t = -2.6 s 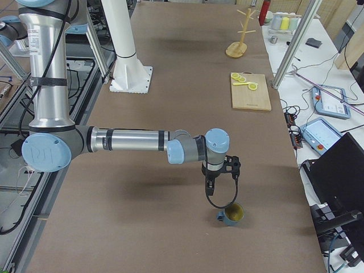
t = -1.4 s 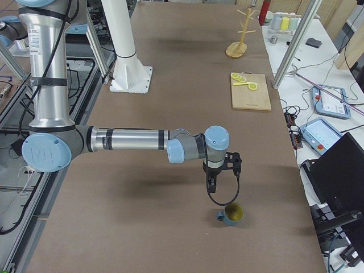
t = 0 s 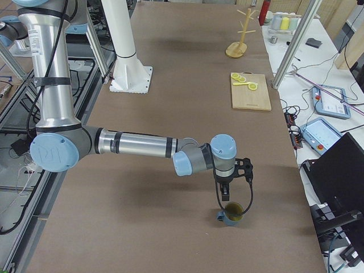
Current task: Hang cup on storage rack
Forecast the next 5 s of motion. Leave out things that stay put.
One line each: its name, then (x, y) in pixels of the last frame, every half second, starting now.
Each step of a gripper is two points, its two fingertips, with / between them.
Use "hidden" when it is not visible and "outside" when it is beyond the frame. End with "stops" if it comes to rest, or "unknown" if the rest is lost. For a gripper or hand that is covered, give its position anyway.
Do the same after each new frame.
blue mug with yellow inside: (232, 214) (232, 214) (232, 214) (232, 214) (232, 214) (232, 214) (232, 214) (232, 214) (232, 214) (234, 207) (239, 185)
robot's right gripper: (222, 178)/(224, 197) (232, 190)/(234, 207) (229, 201)/(231, 218) (229, 208)/(230, 224) (229, 211)/(231, 227) (227, 214)/(228, 228) (227, 215)/(227, 228) (228, 214)/(227, 226) (228, 214)/(227, 225) (227, 216)/(226, 221) (235, 200)/(235, 201)

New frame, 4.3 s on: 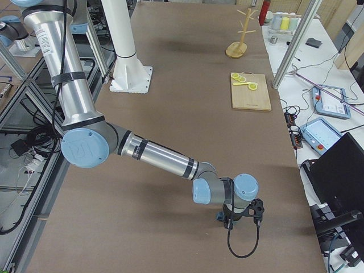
blue mug with yellow inside: (232, 214) (237, 192) (233, 162) (215, 119) (200, 83) (195, 78) (189, 74) stops
robot's right gripper: (227, 215)/(226, 223) (231, 211)/(231, 212) (235, 168)/(235, 169) (215, 113)/(215, 113) (198, 83)/(197, 84) (191, 76)/(190, 76) (185, 72)/(184, 73) (185, 71)/(185, 71) (186, 74)/(186, 74) (188, 73)/(184, 73) (199, 71)/(186, 74)

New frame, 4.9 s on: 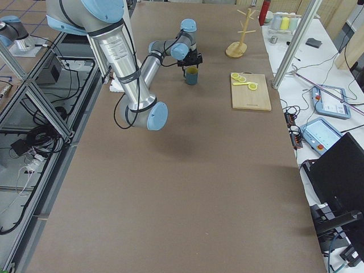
blue mug with yellow inside: (191, 76) (191, 76) (191, 76) (191, 76) (191, 76) (191, 76) (191, 76) (191, 76) (192, 76) (194, 74) (200, 67)
robot's left gripper: outside (213, 0)/(212, 2) (208, 17)/(204, 20) (198, 34)/(192, 37) (192, 51)/(185, 54) (185, 61)/(179, 65) (185, 66)/(179, 71) (186, 68)/(180, 73) (186, 69)/(182, 73) (187, 70)/(185, 71) (194, 60)/(192, 61)
robot's right gripper: (196, 68)/(183, 71) (205, 85)/(193, 92) (206, 110)/(200, 122) (209, 127)/(207, 140) (211, 141)/(211, 155) (211, 148)/(212, 163) (210, 150)/(210, 165) stops

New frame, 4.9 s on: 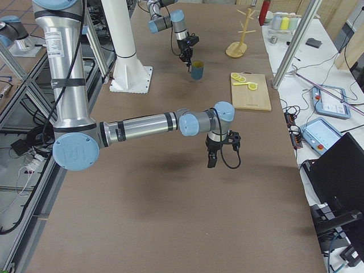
blue mug with yellow inside: (197, 70) (209, 58) (222, 46) (233, 36) (243, 30) (247, 28) (250, 25) (252, 23) stops
robot's left gripper: (191, 64)/(190, 65) (203, 46)/(202, 47) (215, 39)/(216, 39) (226, 33)/(227, 32) (236, 29)/(239, 27) (241, 27)/(243, 24) (243, 24)/(245, 21) (245, 21)/(247, 19) (247, 20)/(249, 17) stops

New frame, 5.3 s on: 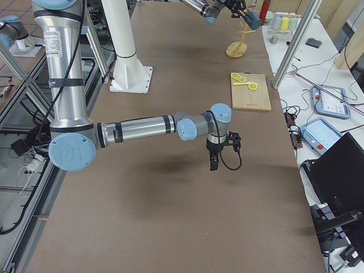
robot's left gripper: (246, 19)/(248, 16) (245, 16)/(247, 14) (243, 18)/(245, 16) (243, 18)/(244, 16) (243, 18)/(245, 15) (241, 18)/(244, 14) (237, 19)/(245, 8) (233, 13)/(241, 2) (233, 8)/outside outside outside
robot's right gripper: (211, 155)/(212, 170) (212, 154)/(213, 169) (212, 153)/(213, 168) (212, 152)/(214, 167) (212, 152)/(214, 167) (213, 150)/(214, 165) (213, 148)/(214, 163) (214, 148)/(216, 163) (215, 149)/(217, 164) (216, 150)/(217, 166) (218, 157)/(221, 173)

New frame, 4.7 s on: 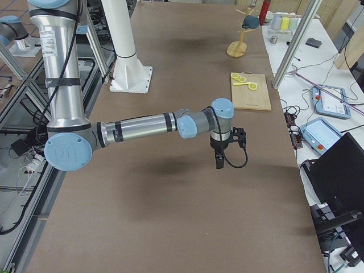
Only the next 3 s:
robot's left gripper: outside outside/(229, 1) (220, 2)/(219, 5) (213, 4)/(212, 7) (210, 3)/(210, 7) (208, 5)/(207, 9) (206, 5)/(206, 9)
robot's right gripper: (217, 152)/(218, 168) (219, 161)/(221, 178) (215, 170)/(217, 187) (214, 174)/(217, 192) (214, 175)/(216, 193) (213, 178)/(215, 196) (212, 179)/(214, 198)

